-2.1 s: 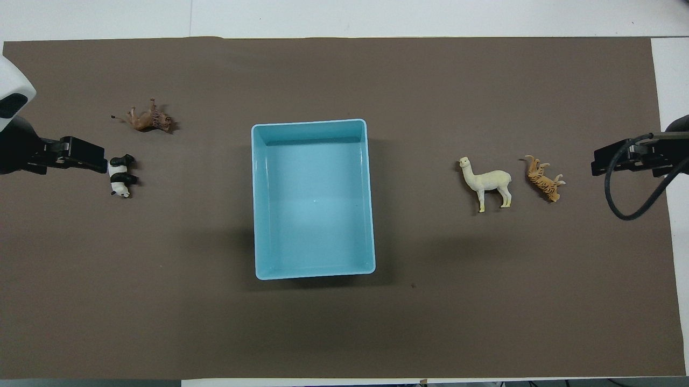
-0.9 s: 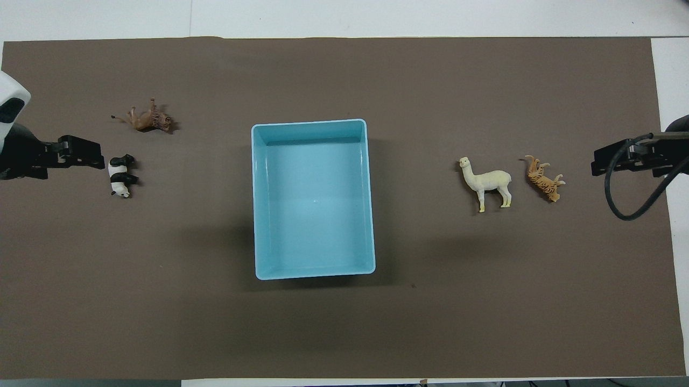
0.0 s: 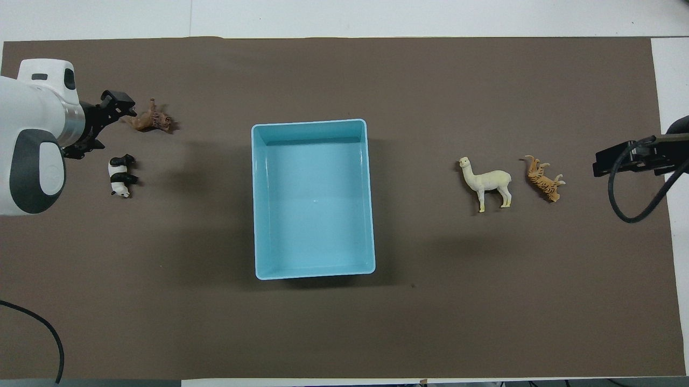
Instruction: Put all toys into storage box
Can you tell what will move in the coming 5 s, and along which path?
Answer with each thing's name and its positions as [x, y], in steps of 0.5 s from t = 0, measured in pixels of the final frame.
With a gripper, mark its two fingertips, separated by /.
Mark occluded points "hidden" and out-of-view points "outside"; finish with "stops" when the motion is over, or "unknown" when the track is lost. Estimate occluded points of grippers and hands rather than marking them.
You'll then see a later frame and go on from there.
cream toy llama: [487, 183] [487, 183] [487, 183] [487, 183] [487, 183] [487, 183] [487, 183] hidden [376, 183] [330, 176] [310, 173]
robot's left gripper: [129, 112]/[99, 142] [165, 102]/[154, 139] [157, 100]/[151, 137] [161, 108]/[155, 144] [157, 103]/[152, 139] [163, 108]/[158, 142] [163, 114]/[160, 134] [158, 106]/[156, 122] [160, 96]/[157, 112] stops
robot's right gripper: [656, 168]/[599, 169] [597, 153]/[547, 161] [514, 150]/[471, 157] [486, 127]/[451, 148] [478, 147]/[446, 167] [477, 159]/[450, 175] [471, 164]/[462, 169] [490, 132]/[479, 136] [404, 155]/[391, 157] [319, 165]/[306, 165] [352, 153]/[313, 152]

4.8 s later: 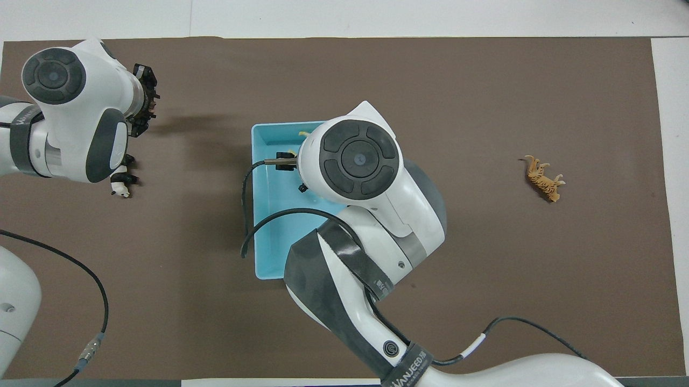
brown toy lion: hidden [183, 110] hidden hidden [326, 226] stops
cream toy llama: [315, 162] [302, 186] stops
orange toy tiger: [544, 180] [544, 180] [544, 180] [544, 180] [544, 180] [544, 180] [544, 180] [544, 178] [545, 164] [495, 142] [373, 152]
robot's left gripper: [153, 96]/[150, 113] [201, 102]/[196, 120] [310, 146]/[302, 162] [335, 192]/[321, 214] [265, 161]/[235, 193] [158, 154]/[117, 170] [126, 172]/[86, 176] [136, 176]/[98, 179] [137, 177]/[103, 180] [133, 178]/[111, 180] [124, 168]/[102, 172]
robot's right gripper: [326, 164]/[306, 163] [419, 122]/[371, 126] [533, 93]/[495, 118] [556, 135]/[529, 163] [557, 153]/[530, 179] [555, 158]/[528, 183] [562, 164]/[535, 188] [551, 170]/[532, 188] [548, 167]/[539, 176] [507, 133]/[494, 139] [361, 150]/[345, 152]

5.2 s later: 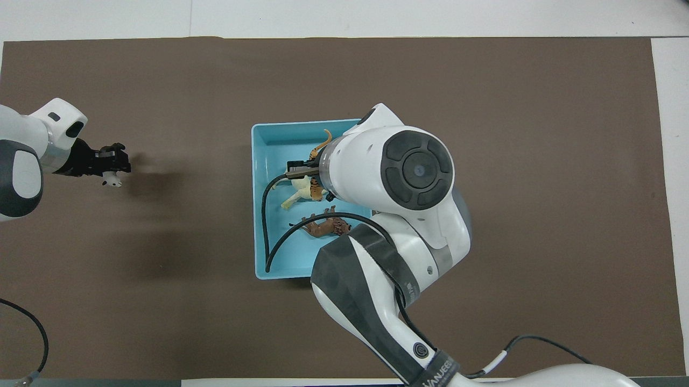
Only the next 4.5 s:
toy panda: [112, 166] [120, 163] [165, 145] [269, 155] [310, 167] [320, 172] stops
orange toy tiger: [320, 169] [340, 167] stops
robot's left gripper: [125, 167]/[104, 171] [132, 165]/[110, 171] [181, 145]/[159, 157] [281, 147]/[261, 164] [315, 168]/[287, 192] [269, 148]/[235, 177] [180, 163]/[134, 183] [129, 182]/[79, 192] [122, 180]/[70, 184] [123, 178]/[71, 181]
robot's right gripper: [326, 165]/[310, 166] [373, 147]/[330, 148] [501, 117]/[453, 118] [609, 146]/[556, 149] [636, 151]/[581, 155] [630, 157]/[575, 161] [629, 163]/[575, 167] [630, 166]/[576, 171] stops

